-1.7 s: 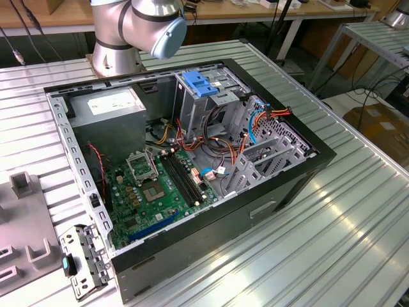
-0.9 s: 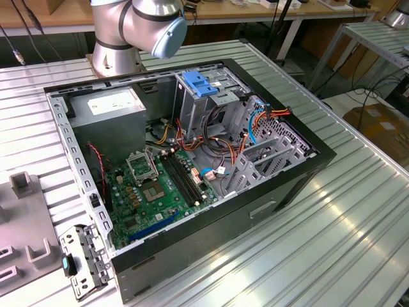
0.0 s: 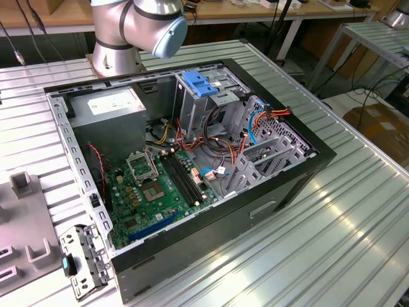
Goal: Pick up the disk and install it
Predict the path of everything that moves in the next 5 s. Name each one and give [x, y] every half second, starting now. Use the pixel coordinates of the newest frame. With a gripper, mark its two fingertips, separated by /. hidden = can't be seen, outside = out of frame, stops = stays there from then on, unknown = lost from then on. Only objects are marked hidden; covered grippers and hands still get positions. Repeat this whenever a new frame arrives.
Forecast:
hard disk in blue caddy: hidden [6, 79] [9, 73] [13, 61] [15, 59] [19, 57] [24, 55] [35, 53] [47, 52] [59, 51] [71, 50]
gripper: outside outside outside outside outside outside outside outside [8, 28]/[12, 41] [26, 27]/[31, 39] [42, 26]/[48, 38]

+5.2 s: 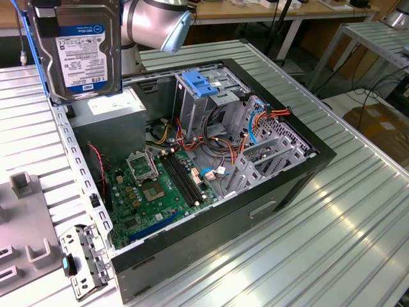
hard disk in blue caddy: [75, 49] [84, 48] [94, 47] [102, 47] [118, 46] [134, 45] [141, 44] [143, 44] [144, 45] [146, 46] [150, 47]
gripper: [46, 25]/[52, 37] [56, 25]/[62, 37] [70, 24]/[77, 36] [79, 24]/[85, 35] [94, 23]/[102, 34] [117, 23]/[125, 33] [119, 23]/[127, 33] [120, 23]/[128, 33] [121, 23]/[128, 33] [121, 24]/[129, 34] [127, 26]/[135, 36]

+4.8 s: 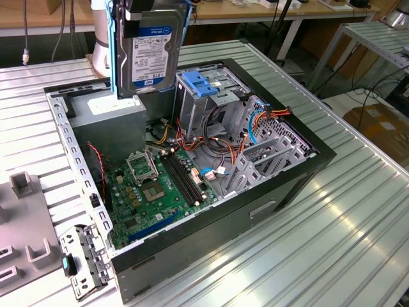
hard disk in blue caddy: [147, 47] [156, 46] [164, 45] [171, 44] [173, 47] [176, 50] [179, 53] [182, 57] [186, 61] [192, 68] [196, 72]
gripper: [123, 26]/[131, 36] [133, 25]/[141, 36] [143, 25]/[152, 35] [150, 25]/[159, 34] [152, 27]/[161, 37] [155, 30]/[164, 40] [158, 34]/[167, 44] [162, 38]/[171, 48] [166, 42]/[175, 53] [172, 49]/[182, 61] [177, 55]/[188, 67]

